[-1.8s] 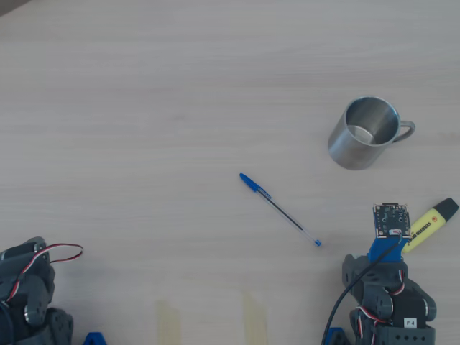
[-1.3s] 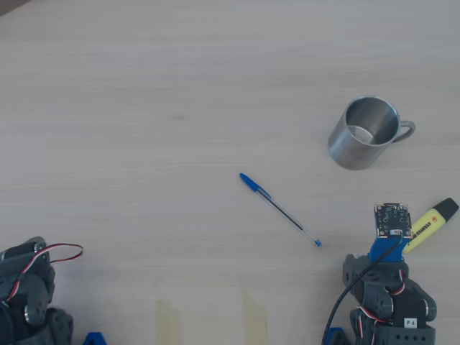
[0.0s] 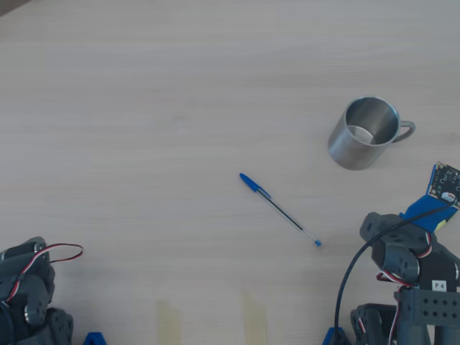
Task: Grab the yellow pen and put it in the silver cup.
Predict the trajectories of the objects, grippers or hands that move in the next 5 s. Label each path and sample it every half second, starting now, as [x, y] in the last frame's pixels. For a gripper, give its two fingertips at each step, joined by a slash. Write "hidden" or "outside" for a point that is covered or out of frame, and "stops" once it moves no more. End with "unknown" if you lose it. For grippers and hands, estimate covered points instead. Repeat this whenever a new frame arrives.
gripper: [374, 206]/[381, 220] [401, 195]/[408, 221] [419, 185]/[423, 211] [414, 178]/[419, 203] [433, 174]/[435, 200] [437, 182]/[439, 207] [426, 195]/[428, 220] [414, 212]/[417, 236] [409, 214]/[412, 237] [408, 212]/[412, 235] [411, 210]/[412, 221]

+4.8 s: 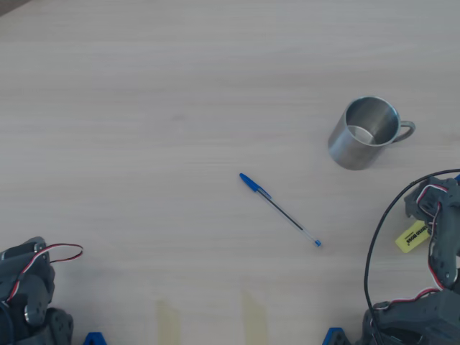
yellow highlighter pen: [427, 225] [425, 219] [417, 216] [418, 208] [419, 195] [418, 163] [434, 124] [433, 94] [425, 74] [412, 65] [384, 66]
gripper: [410, 211]/[412, 230] [411, 210]/[412, 220] [410, 206]/[412, 216] [412, 196]/[414, 206] [410, 184]/[412, 194] [412, 148]/[415, 158] [428, 113]/[432, 122] [421, 86]/[427, 93] [419, 71]/[427, 76] [409, 60]/[418, 64] [380, 61]/[388, 65]

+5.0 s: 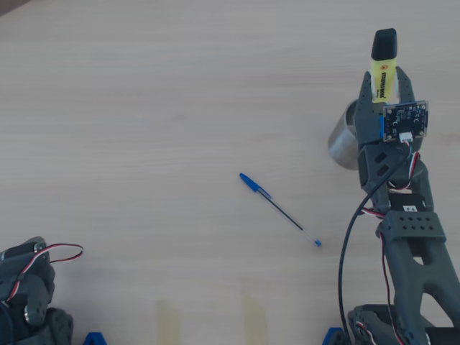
yellow highlighter pen: [384, 66] [370, 75] [371, 83] [373, 90] [374, 97] [374, 97] [371, 108] [368, 115] [365, 116] [362, 117] [361, 117]
gripper: [380, 61]/[388, 65] [365, 71]/[373, 75] [359, 79]/[367, 83] [362, 88]/[369, 93] [369, 95]/[376, 100] [369, 95]/[376, 100] [364, 85]/[385, 98] [363, 80]/[390, 96] [364, 75]/[391, 90] [363, 67]/[391, 81] [369, 72]/[398, 84]

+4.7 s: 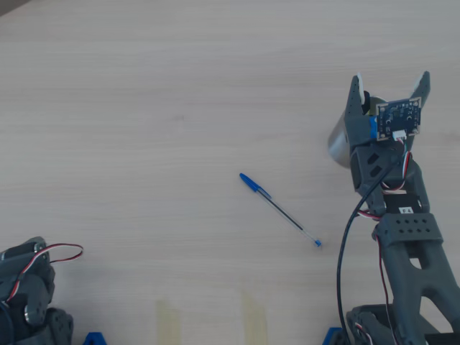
gripper: [365, 66]/[394, 79] [371, 78]/[400, 90] [368, 99]/[395, 109] [367, 125]/[389, 134] [362, 141]/[381, 152] [354, 167]/[374, 183] [346, 208]/[368, 229] [343, 244]/[368, 268] [342, 245]/[368, 269] [342, 246]/[343, 247] [342, 246]/[342, 246]

